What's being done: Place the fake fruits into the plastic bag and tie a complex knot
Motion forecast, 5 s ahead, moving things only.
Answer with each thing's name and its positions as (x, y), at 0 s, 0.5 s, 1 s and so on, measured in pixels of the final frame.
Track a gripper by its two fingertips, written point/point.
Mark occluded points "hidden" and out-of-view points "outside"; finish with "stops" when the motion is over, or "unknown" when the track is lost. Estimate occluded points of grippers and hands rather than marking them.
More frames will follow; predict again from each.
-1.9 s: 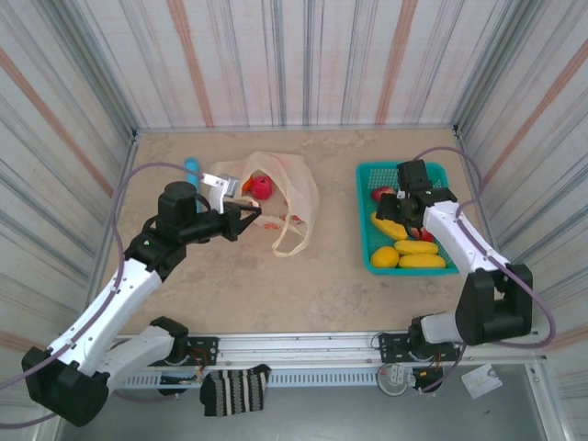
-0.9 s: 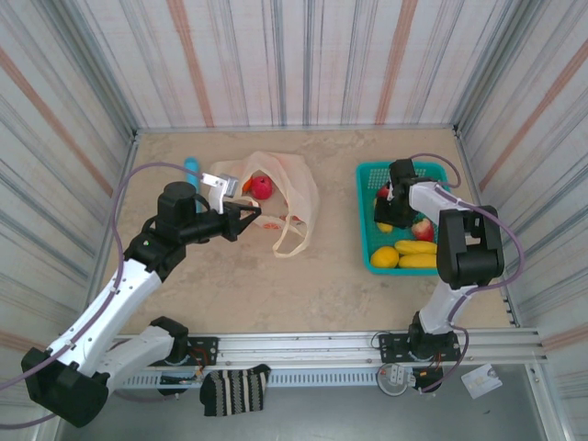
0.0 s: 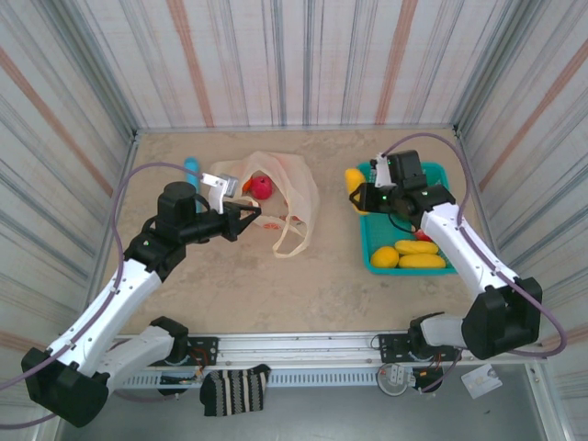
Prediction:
long yellow fruit: (356, 191) (288, 204) (265, 193) hidden hidden (300, 194) stops
robot's right gripper: (351, 198)/(362, 199) (287, 213)/(297, 210) (261, 201)/(271, 199) (278, 187)/(301, 182) (277, 196)/(293, 193) (310, 180)/(323, 179) (386, 187)/(404, 195) (408, 207)/(428, 220) (409, 211)/(433, 222) (405, 223)/(430, 227) (406, 228)/(425, 229)

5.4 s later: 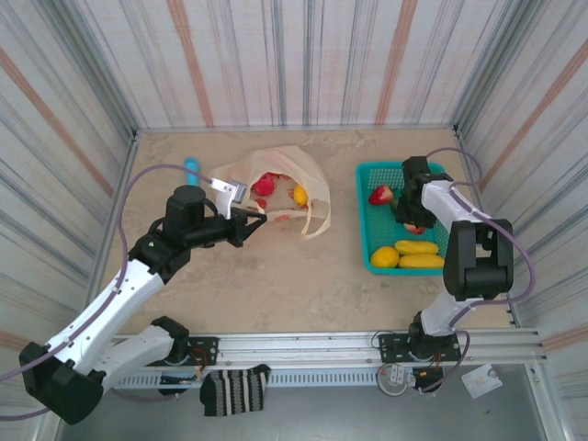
red strawberry: (414, 223) (361, 210) (308, 196) (271, 184) (272, 198) (277, 201) stops
robot's right gripper: (405, 220)/(423, 223) (382, 187)/(398, 193) (292, 188)/(305, 190) (262, 183)/(277, 182) (268, 186)/(291, 183) (266, 184)/(282, 181) (269, 186)/(277, 185) (335, 161)/(342, 163) (379, 184)/(389, 191) (379, 190)/(396, 197) (386, 193)/(411, 200)

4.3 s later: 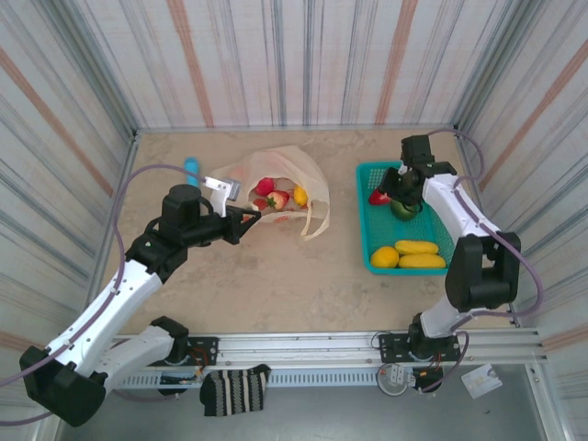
dark green avocado: (403, 209) (401, 210) (399, 212) (397, 213) (396, 211) (389, 198) (352, 186) (291, 199) (272, 200) (264, 198) (256, 196)
robot's right gripper: (380, 188)/(395, 194) (384, 191)/(407, 198) (386, 200)/(411, 207) (385, 209)/(407, 216) (388, 209)/(404, 214) (388, 196)/(405, 202) (337, 181)/(350, 184) (273, 204)/(287, 204) (255, 183)/(270, 186) (246, 174)/(265, 183) (267, 183)/(271, 185)

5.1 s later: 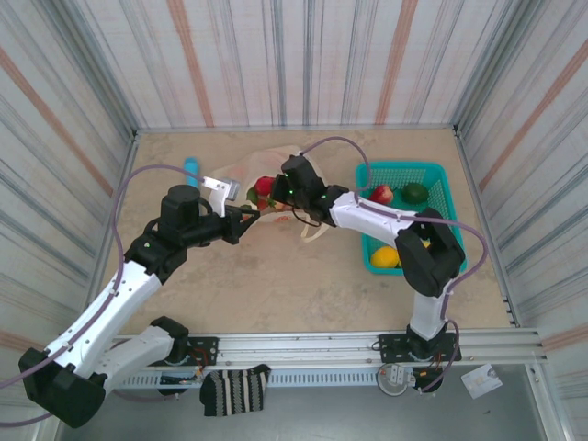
translucent plastic bag with fruit print: (279, 186) (279, 186) (279, 186) (279, 186) (279, 186) (279, 186) (279, 186) (278, 186) (278, 186) (279, 180) (294, 198)
teal plastic basket: (408, 217) (408, 217) (408, 217) (407, 215) (401, 178) (397, 153) stops
red strawberry: (381, 195) hidden (381, 195) (381, 195) (376, 167) (371, 146) (371, 142) (370, 138) (369, 137) (369, 137) hidden
round dark green fruit: (415, 193) (415, 193) (415, 193) (415, 192) (410, 165) (407, 145) (405, 141) (404, 137) (403, 136) (403, 136) hidden
yellow lemon: (385, 257) (385, 257) (385, 257) (384, 256) (383, 215) (382, 187) (382, 183) (381, 180) (381, 179) hidden (381, 179)
long yellow fruit: (416, 247) (416, 247) hidden (415, 244) (410, 206) (407, 177) (406, 171) (405, 165) stops
long yellow fruit: (423, 261) (423, 261) (423, 261) hidden (414, 188) (414, 186) (414, 183) stops
robot's left gripper: (258, 214)/(258, 215) (258, 215)/(258, 215) (261, 222)/(261, 222) (261, 222)/(261, 222) (261, 222)/(261, 222) (260, 221)/(260, 221) (258, 219)/(258, 219) (254, 217)/(254, 217) (250, 214)/(250, 214) (246, 211)/(246, 211) (227, 141)/(227, 141)
robot's right gripper: (272, 186)/(275, 187) (319, 178)/(319, 178) (394, 242)/(394, 242) (423, 293)/(423, 293) (416, 242)/(416, 242) (391, 203)/(394, 204) (313, 228)/(322, 215) (308, 246)/(310, 225) (309, 242)/(310, 234) (309, 216)/(309, 216) (341, 109)/(341, 109)

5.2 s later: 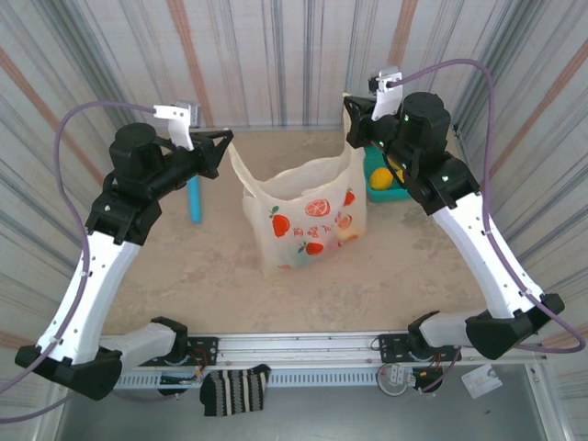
translucent plastic bag with fruit print: (304, 212) (311, 226) (314, 226) stops
robot's left gripper: (230, 135)/(230, 135) (252, 145)/(253, 145) (260, 137)/(262, 137) (262, 172)/(283, 187) (259, 180)/(282, 195) (273, 177)/(275, 179) (275, 177)/(275, 177) (276, 184)/(276, 184) (280, 188)/(280, 188) (281, 189)/(281, 189) (269, 182)/(280, 195)
robot's right gripper: (347, 101)/(347, 101) (345, 127)/(345, 127) (344, 124)/(344, 124) (345, 125)/(345, 125) (345, 126)/(345, 126) (345, 127)/(345, 127) (344, 127)/(363, 121) (308, 109)/(328, 101) (281, 149)/(295, 148) (276, 146)/(286, 147) (278, 140)/(278, 140)

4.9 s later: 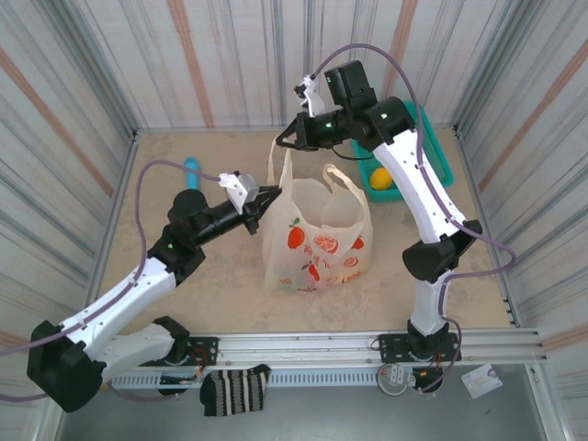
translucent plastic bag with fruit print: (316, 231) (316, 226) (316, 226) (317, 226) (315, 226) (297, 216) (287, 210) (287, 210) (287, 209) (287, 191) (277, 193)
robot's left gripper: (279, 189)/(280, 191) (257, 168)/(286, 191) (279, 166)/(292, 181) (287, 176)/(289, 180) (290, 180)/(290, 180) (255, 155)/(255, 155) (253, 158)/(253, 158) (252, 157)/(252, 157) stops
robot's right gripper: (279, 143)/(279, 143) (269, 143)/(269, 143) (266, 146)/(266, 146) (278, 144)/(278, 144) (289, 142)/(294, 144) (326, 113)/(348, 112) (317, 175)/(339, 155) (297, 142)/(305, 138) (301, 142)/(301, 142) (317, 108)/(317, 108) (321, 138)/(334, 137)

